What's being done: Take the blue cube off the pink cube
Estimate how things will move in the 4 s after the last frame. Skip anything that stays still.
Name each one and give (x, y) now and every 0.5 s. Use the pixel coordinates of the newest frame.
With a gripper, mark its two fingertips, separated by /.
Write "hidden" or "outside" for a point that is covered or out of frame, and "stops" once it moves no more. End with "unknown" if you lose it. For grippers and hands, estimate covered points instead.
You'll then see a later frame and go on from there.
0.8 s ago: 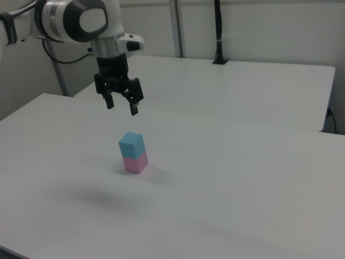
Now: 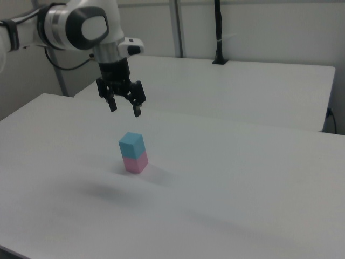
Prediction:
blue cube: (132, 145) (132, 145) (117, 147) (98, 148) (79, 155) (60, 170) (44, 182) stops
gripper: (138, 116)/(116, 111) (140, 133)/(119, 130) (142, 147)/(121, 144) (133, 140)/(120, 138) (75, 160)/(62, 158) (52, 177)/(39, 176) (53, 180)/(32, 179) (87, 139)/(67, 135) unknown

